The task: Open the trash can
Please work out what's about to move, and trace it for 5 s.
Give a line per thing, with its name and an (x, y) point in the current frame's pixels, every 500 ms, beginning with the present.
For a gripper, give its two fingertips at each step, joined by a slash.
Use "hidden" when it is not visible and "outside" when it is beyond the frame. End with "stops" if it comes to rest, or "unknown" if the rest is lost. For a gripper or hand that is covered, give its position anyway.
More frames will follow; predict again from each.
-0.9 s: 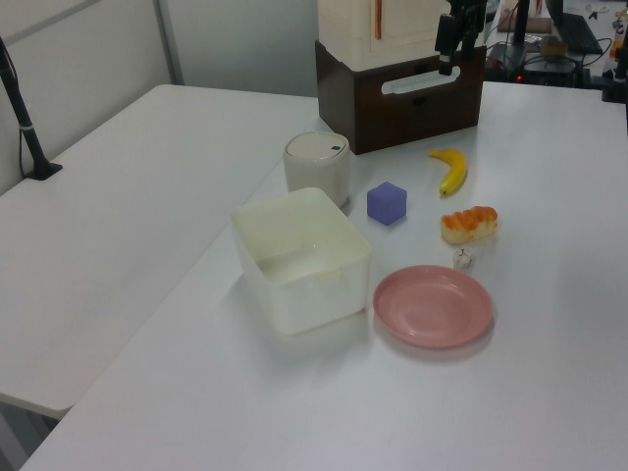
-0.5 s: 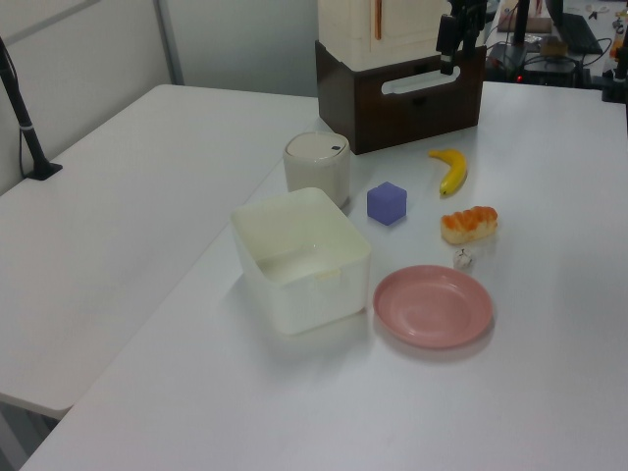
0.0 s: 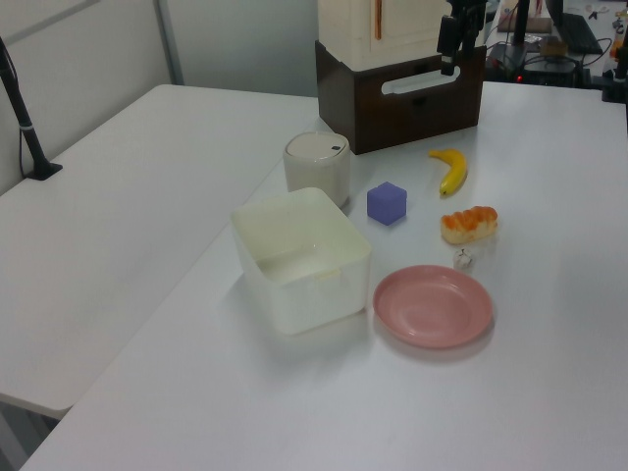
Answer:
gripper: (466, 59)/(447, 75) (466, 59)/(447, 75) (459, 56)/(440, 71) (456, 58)/(438, 74) (456, 59)/(438, 75) (456, 59)/(438, 75) (434, 72)/(425, 82) (369, 99)/(369, 99) (350, 126)/(350, 126) (343, 135)/(342, 135) (338, 142)/(337, 143)

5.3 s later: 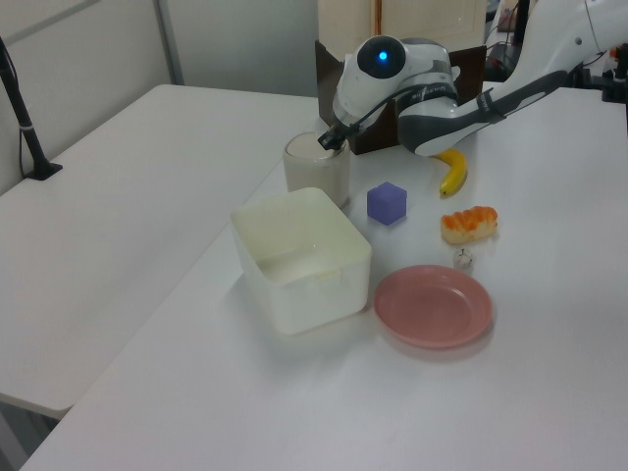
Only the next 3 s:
cream trash can lid: (316, 146) (316, 147) (304, 131) (296, 121) stops
gripper: (337, 142)/(337, 143) (337, 143)/(336, 143) (339, 118)/(339, 118) (393, 94)/(392, 94) (445, 67)/(442, 71) (469, 55)/(455, 72) (471, 51)/(457, 66)

